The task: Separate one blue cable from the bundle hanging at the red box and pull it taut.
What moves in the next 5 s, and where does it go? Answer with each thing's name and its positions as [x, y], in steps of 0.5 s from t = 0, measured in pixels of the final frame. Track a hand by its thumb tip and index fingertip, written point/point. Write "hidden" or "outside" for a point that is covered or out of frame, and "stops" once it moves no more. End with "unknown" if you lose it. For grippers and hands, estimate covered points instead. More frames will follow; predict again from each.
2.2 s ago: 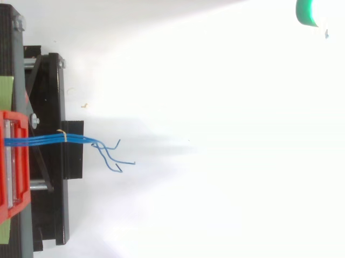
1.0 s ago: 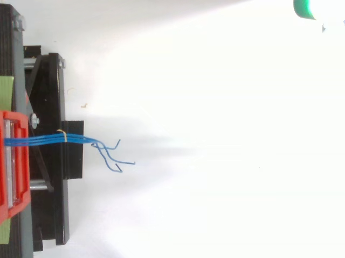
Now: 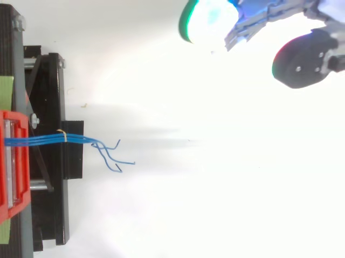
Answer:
blue cable: [73, 137] [73, 137] [73, 137] [73, 137] [73, 137] [73, 138] [73, 141] [74, 141] [76, 138] [86, 138] [96, 141]
blue cable: [70, 139] [70, 139] [70, 139] [70, 139] [70, 139] [70, 140] [70, 143] [70, 143] [72, 140] [81, 141] [91, 145]
blue cable: [65, 141] [65, 141] [65, 141] [65, 141] [65, 141] [65, 142] [65, 144] [65, 144] [68, 142] [76, 143] [85, 146]
small tan band: [64, 135] [64, 135] [64, 135] [64, 135] [64, 135] [64, 136] [64, 138] [64, 139] [65, 137] [68, 138] [73, 143]
robot hand: [275, 69]/[198, 42] [244, 80]/[180, 52] [213, 91]/[161, 62] [176, 98]/[136, 68] [129, 107]/[96, 88] [106, 141]/[75, 132] [106, 175]/[71, 167] [105, 172]/[69, 167] [104, 160]/[71, 156] [103, 162]/[73, 157] [101, 165]/[79, 161]

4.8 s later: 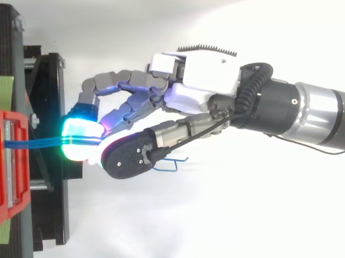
blue cable: [96, 138] [96, 145] [95, 148] [95, 147] [96, 147] [96, 149] [96, 151] [96, 152] [96, 152] stops
blue cable: [91, 142] [91, 148] [91, 151] [89, 150] [89, 151] [89, 153] [88, 155] [85, 158] stops
blue cable: [84, 144] [85, 150] [87, 153] [85, 152] [85, 153] [85, 155] [84, 157] [84, 160] stops
small tan band: [70, 140] [76, 147] [80, 150] [82, 149] [82, 150] [84, 152] [85, 154] [87, 157] [88, 157] [89, 158] [92, 158]
robot hand: [101, 162]/[77, 158] [102, 169]/[83, 165] [102, 168]/[86, 169] [100, 168]/[87, 168] [105, 182]/[89, 168] [106, 185]/[89, 171] [101, 175]/[90, 173] [104, 185]/[91, 175] [108, 192]/[92, 175] [107, 186]/[94, 175] [108, 191]/[96, 175]

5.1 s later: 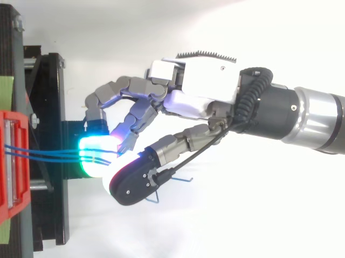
blue cable: [87, 157] [89, 159] [85, 157] [86, 158] [87, 159] [86, 161] [79, 165] [72, 170] [70, 170] stops
blue cable: [86, 161] [88, 162] [84, 160] [83, 161] [83, 162] [80, 163] [73, 168] [66, 173] [64, 174] stops
small tan band: [93, 159] [92, 160] [93, 159] [92, 159] [90, 160] [89, 162] [89, 168] [89, 175] [89, 176] [88, 177] [87, 179]
robot hand: [109, 192]/[96, 175] [107, 186]/[95, 175] [109, 191]/[95, 173] [106, 186]/[94, 173] [104, 180]/[93, 173] [103, 176]/[92, 172] [106, 180]/[94, 171] [110, 184]/[95, 171] [107, 176]/[95, 171] [101, 164]/[96, 171] [98, 156]/[96, 173]

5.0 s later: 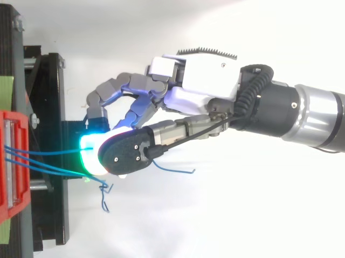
blue cable: [100, 148] [100, 150] [101, 150] [105, 150] [103, 152] [101, 154] [108, 148] [120, 138] [132, 127] [132, 134] [132, 134]
robot hand: [98, 156]/[96, 173] [98, 161]/[97, 174] [99, 162]/[98, 174] [99, 162]/[99, 174] [100, 163]/[100, 175] [101, 164]/[101, 175] [117, 156]/[115, 166] [142, 143]/[139, 150] [168, 129]/[162, 134] [167, 141]/[162, 140] [167, 141]/[162, 140]

